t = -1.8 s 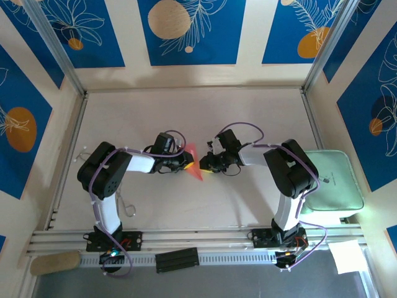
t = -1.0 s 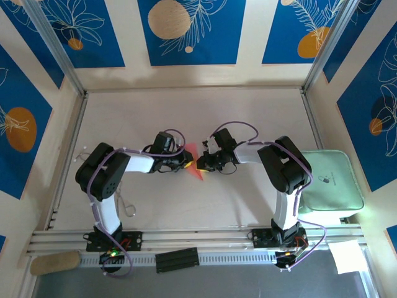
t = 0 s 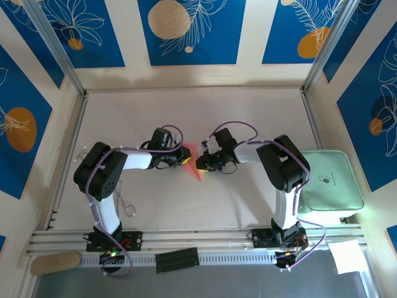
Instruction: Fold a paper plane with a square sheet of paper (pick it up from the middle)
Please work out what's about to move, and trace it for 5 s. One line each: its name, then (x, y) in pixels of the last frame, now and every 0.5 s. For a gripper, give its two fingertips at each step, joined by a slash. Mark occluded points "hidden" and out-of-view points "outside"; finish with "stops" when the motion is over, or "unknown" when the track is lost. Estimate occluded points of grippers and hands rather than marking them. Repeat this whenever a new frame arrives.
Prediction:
robot's right gripper: (196, 168)/(198, 168) (196, 167)/(197, 167) (196, 168)/(196, 168) (198, 170)/(198, 170) (199, 169)/(199, 169) (198, 169)/(199, 170) (199, 170)/(201, 170) (201, 171)/(203, 172) stops

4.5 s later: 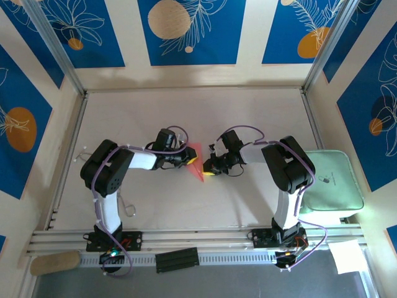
robot's right gripper: (203, 172)/(204, 172) (202, 172)/(204, 172) (201, 166)/(203, 167) (199, 175)/(200, 175) (200, 176)/(201, 176) (200, 176)/(201, 176) (205, 178)/(206, 178) (205, 175)/(206, 176) (206, 177)/(208, 178) (207, 180)/(208, 181) (206, 174)/(207, 175)

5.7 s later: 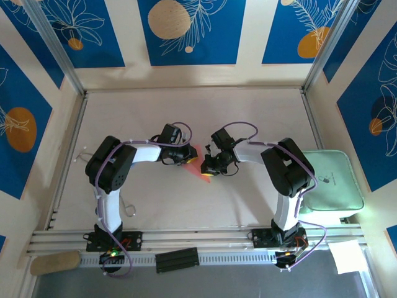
robot's left gripper: (196, 158)/(198, 157) (196, 155)/(198, 154) (194, 159)/(196, 159) (178, 148)/(180, 148) (190, 147)/(191, 146) (196, 162)/(196, 161) stops
robot's right gripper: (203, 173)/(204, 174) (204, 174)/(205, 174) (204, 175)/(206, 175) (205, 175)/(206, 175) (203, 175)/(204, 175) (203, 175)/(204, 175) (204, 173)/(206, 173) (205, 175)/(206, 175) (211, 182)/(212, 182) (210, 178)/(212, 178) (209, 177)/(210, 177)

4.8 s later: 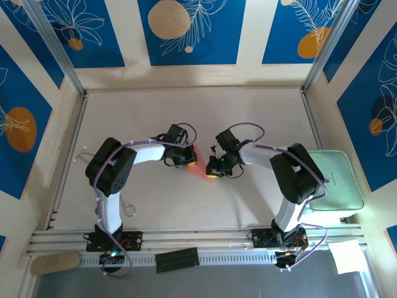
pink folded paper: (194, 163) (194, 163) (193, 164) (193, 164) (192, 151) (190, 145) (190, 143) (191, 142) (192, 141) (192, 141) (183, 140)
robot's left gripper: (195, 161)/(195, 161) (195, 161)/(196, 161) (179, 154)/(187, 149) (173, 160)/(181, 152) (176, 155)/(184, 146) (190, 148)/(195, 142) (194, 143)/(196, 139) (194, 143)/(196, 139) (194, 142)/(195, 140) (194, 142)/(195, 140) (188, 146)/(189, 145)
robot's right gripper: (208, 175)/(209, 175) (209, 177)/(210, 177) (202, 161)/(208, 162) (196, 160)/(199, 160) (196, 147)/(196, 147) (195, 140)/(195, 141) (196, 138)/(196, 139) (196, 137)/(197, 138) (197, 137)/(197, 138) (197, 138)/(198, 139) (208, 134)/(213, 139)

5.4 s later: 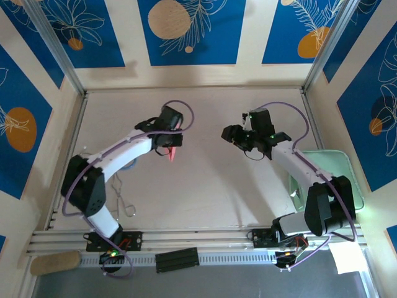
pink folded paper: (174, 140) (173, 147) (175, 151) (180, 152) (182, 151) (183, 150) (183, 150) (193, 149) hidden hidden hidden
robot's left gripper: (174, 139)/(176, 139) (173, 148)/(175, 149) (178, 153)/(182, 156) (195, 161)/(203, 163) (203, 159)/(213, 159) (163, 151)/(176, 150) (172, 151)/(176, 151) (185, 146)/(186, 146) (203, 157)/(204, 158) (206, 160)/(207, 161) (204, 154)/(205, 155)
robot's right gripper: (224, 135)/(232, 140) (237, 138)/(245, 143) (237, 140)/(244, 146) (238, 141)/(246, 148) (237, 142)/(245, 148) (228, 145)/(236, 151) (226, 146)/(234, 152) (231, 143)/(239, 149) (244, 144)/(251, 152) (244, 146)/(250, 153) (222, 166)/(225, 168)

